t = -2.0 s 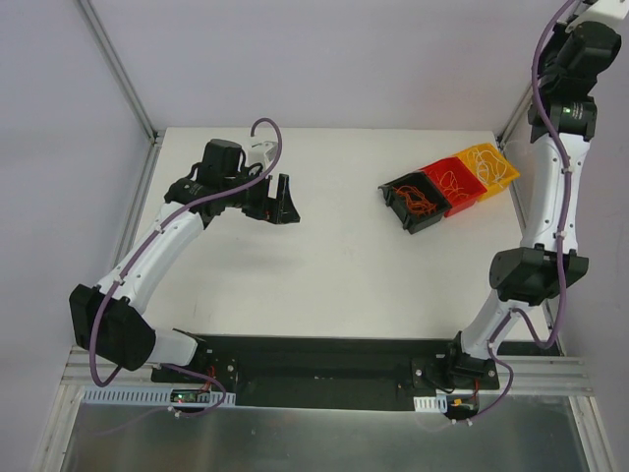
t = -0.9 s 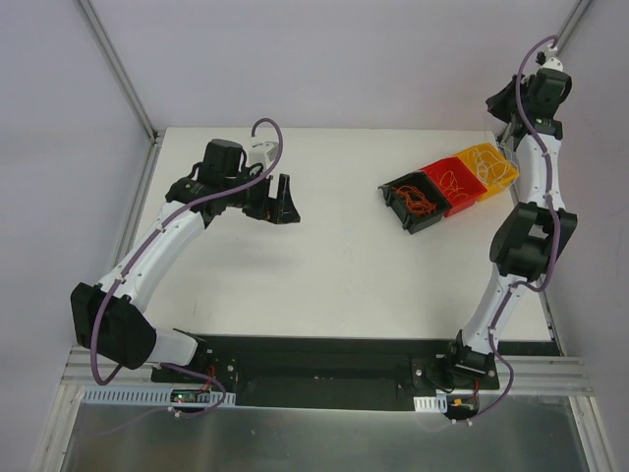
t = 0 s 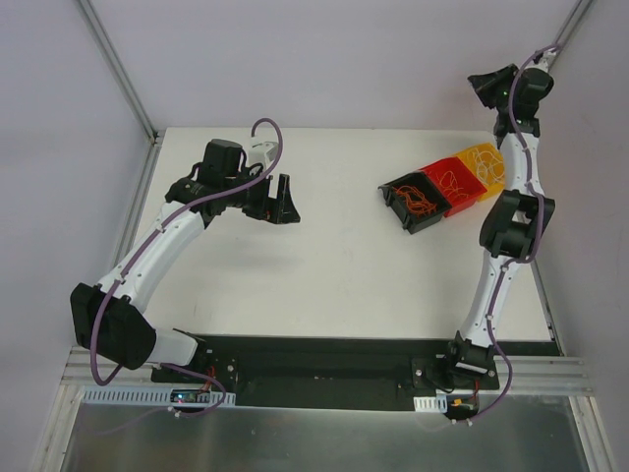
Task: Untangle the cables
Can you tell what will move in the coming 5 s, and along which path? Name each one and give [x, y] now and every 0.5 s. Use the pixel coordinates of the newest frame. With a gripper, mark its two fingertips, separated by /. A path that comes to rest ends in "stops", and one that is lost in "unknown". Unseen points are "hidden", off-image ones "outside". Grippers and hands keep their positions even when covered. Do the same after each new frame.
robot's right gripper: [469, 78]/[469, 78] [441, 76]/[441, 76] [456, 107]/[456, 107] [484, 128]/[484, 128] [486, 155]/[486, 155] [482, 157]/[482, 157] [478, 165]/[485, 168] [489, 158]/[510, 168] [492, 183]/[501, 189] [495, 184]/[495, 184] [494, 183]/[494, 183]

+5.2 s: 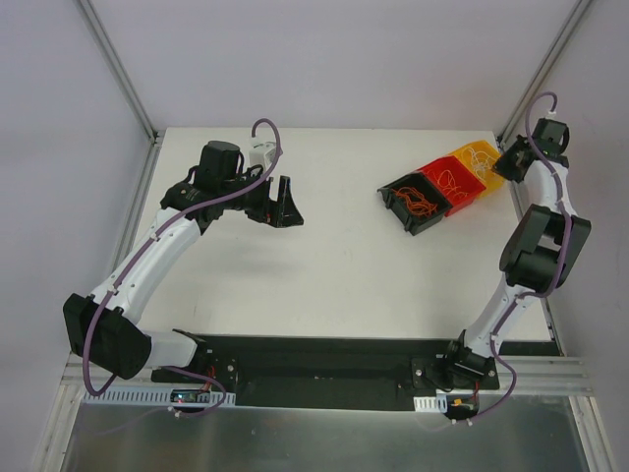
robot's right gripper: [494, 169]/[494, 169] [492, 159]/[500, 164] [489, 172]/[496, 175] [493, 171]/[493, 171] [501, 141]/[501, 141] [501, 125]/[501, 125] [484, 160]/[484, 160] [490, 141]/[490, 141] [487, 150]/[487, 150] [487, 149]/[487, 149] [482, 152]/[482, 152]

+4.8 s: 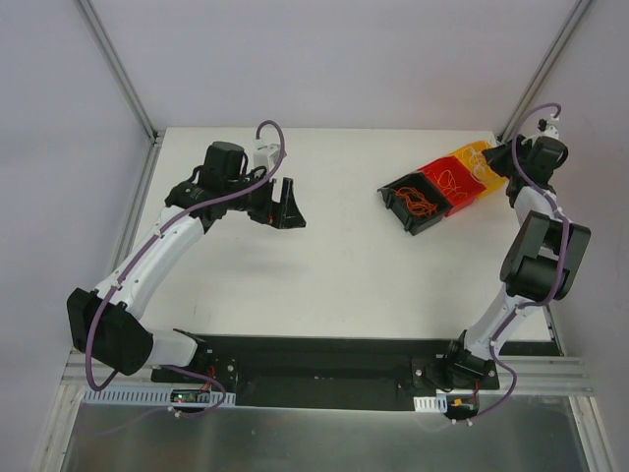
robot's right gripper: [485, 151]/[485, 151] [480, 148]/[480, 148] [471, 150]/[471, 150] [460, 146]/[460, 146] [473, 141]/[473, 141] [489, 136]/[489, 136] [495, 148]/[495, 148] [493, 155]/[493, 155] [486, 154]/[499, 162] [486, 127]/[509, 140] [403, 217]/[429, 222]

